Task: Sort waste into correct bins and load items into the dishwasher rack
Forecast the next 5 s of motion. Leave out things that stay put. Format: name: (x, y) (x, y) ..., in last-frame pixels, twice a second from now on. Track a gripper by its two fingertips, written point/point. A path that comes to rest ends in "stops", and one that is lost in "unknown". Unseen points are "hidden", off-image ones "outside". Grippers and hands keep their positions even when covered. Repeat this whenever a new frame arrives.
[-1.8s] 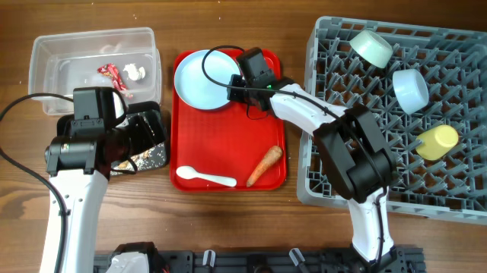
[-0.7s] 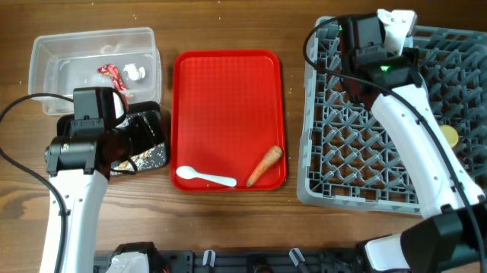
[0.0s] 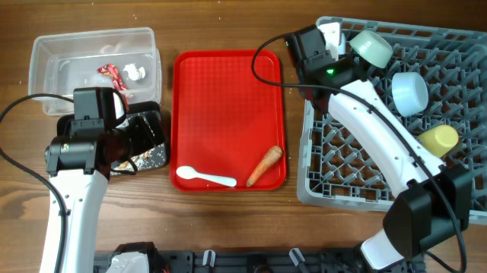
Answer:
orange carrot: (266, 165) (266, 165) (266, 165) (266, 165) (262, 162) (237, 130) hidden (103, 149) stops
robot's left gripper: (129, 146)/(164, 128) (129, 146)/(164, 128) (162, 150)/(195, 134) (240, 146)/(271, 160) (256, 159)/(267, 169) (236, 132)/(242, 136) (96, 132)/(102, 128) (95, 153)/(105, 143) (106, 166)/(126, 141) stops
robot's right gripper: (329, 68)/(345, 66) (286, 92)/(315, 89) (279, 109)/(307, 110) (347, 75)/(383, 86) (355, 81)/(391, 94) (355, 84)/(391, 96) (355, 84)/(391, 96) (354, 85)/(391, 97) (281, 112)/(312, 98) (200, 174)/(212, 145) (184, 178)/(193, 150)

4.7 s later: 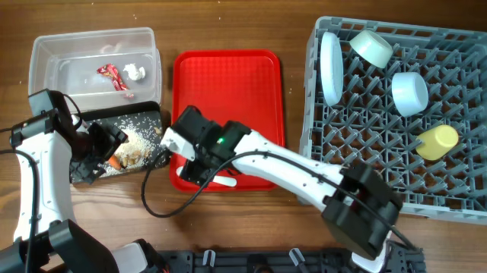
white plastic spoon: (205, 177) (205, 177) (205, 177) (224, 172) (272, 159) (321, 146) (338, 155) (337, 164) stops
robot's left gripper: (106, 169)/(128, 142) (106, 169)/(128, 141) (106, 170)/(128, 141) (106, 170)/(128, 141) (106, 170)/(128, 141) (106, 170)/(128, 141) (106, 170)/(128, 141) (105, 169)/(128, 140) (104, 168)/(128, 138) (130, 147)/(168, 135) (128, 155)/(168, 145)
robot's right gripper: (189, 178)/(200, 149) (181, 188)/(188, 160) (185, 177)/(191, 161) (187, 174)/(192, 164) (249, 91)/(260, 85) (330, 111)/(343, 113) (336, 132)/(348, 133) (339, 132)/(361, 134) (315, 104)/(354, 96) (349, 145)/(397, 136) (366, 173)/(416, 168)

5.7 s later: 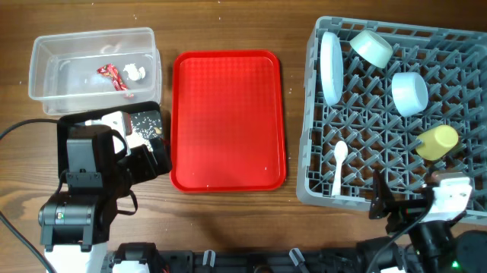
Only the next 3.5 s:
robot's left gripper: (129, 155)/(168, 144) (129, 155)/(168, 145) (129, 155)/(168, 145) (129, 155)/(168, 145) (118, 158)/(159, 147) (114, 144)/(154, 140) (126, 146)/(163, 143) (126, 146)/(163, 143)
robot's right gripper: (375, 172)/(428, 168) (348, 138)/(394, 134) (335, 144)/(378, 135) stops

